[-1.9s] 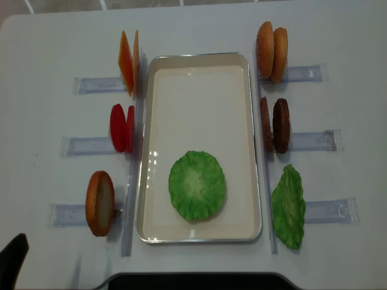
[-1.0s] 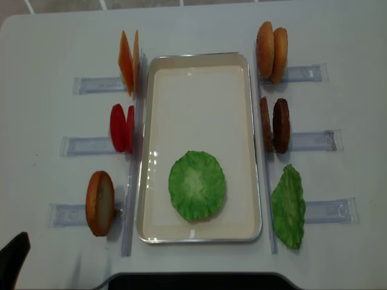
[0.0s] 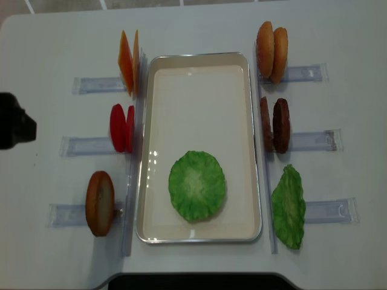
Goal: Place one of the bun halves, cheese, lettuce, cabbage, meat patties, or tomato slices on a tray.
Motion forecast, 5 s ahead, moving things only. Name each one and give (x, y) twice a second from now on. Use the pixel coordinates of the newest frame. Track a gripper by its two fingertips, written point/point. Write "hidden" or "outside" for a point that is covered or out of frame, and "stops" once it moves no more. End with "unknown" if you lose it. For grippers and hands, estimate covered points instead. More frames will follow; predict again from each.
black robot gripper: (8, 148)/(34, 139) (21, 96)/(55, 94) (26, 97)/(59, 96) (47, 98)/(79, 99) (87, 111)/(118, 113) (111, 112)/(142, 113) (114, 119)/(144, 121) (116, 122)/(145, 125) (116, 126)/(143, 131) (120, 128)/(135, 131) (123, 130)/(128, 131)

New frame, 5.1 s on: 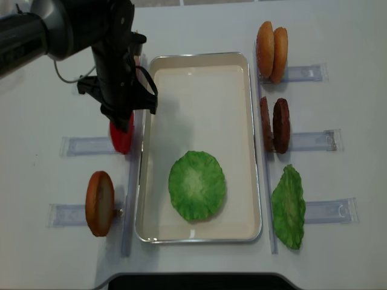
red tomato slice: (126, 129) (129, 121) (146, 117) (167, 125) (187, 156) (197, 166) (202, 171) (207, 177) stops
black robot gripper: (123, 130)/(128, 132) (126, 118)/(130, 119) (140, 119)/(145, 119) (158, 129)/(164, 128) (176, 161)/(181, 158) (187, 171)/(191, 167) (191, 176)/(197, 172) (196, 181)/(201, 178) (196, 184)/(201, 180) (194, 184)/(203, 181) (189, 185)/(204, 179)

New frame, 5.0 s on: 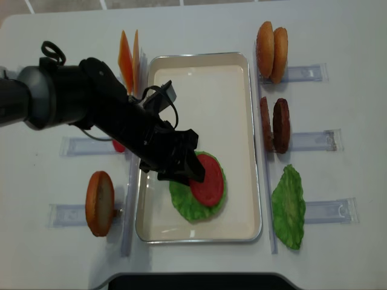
black robot gripper: (189, 185)/(204, 179) (181, 186)/(195, 182) (149, 171)/(168, 170) (115, 148)/(143, 154) (61, 104)/(92, 106) (26, 98)/(60, 98) (23, 147)/(47, 151) (23, 203)/(36, 211) (23, 240)/(28, 251) stops

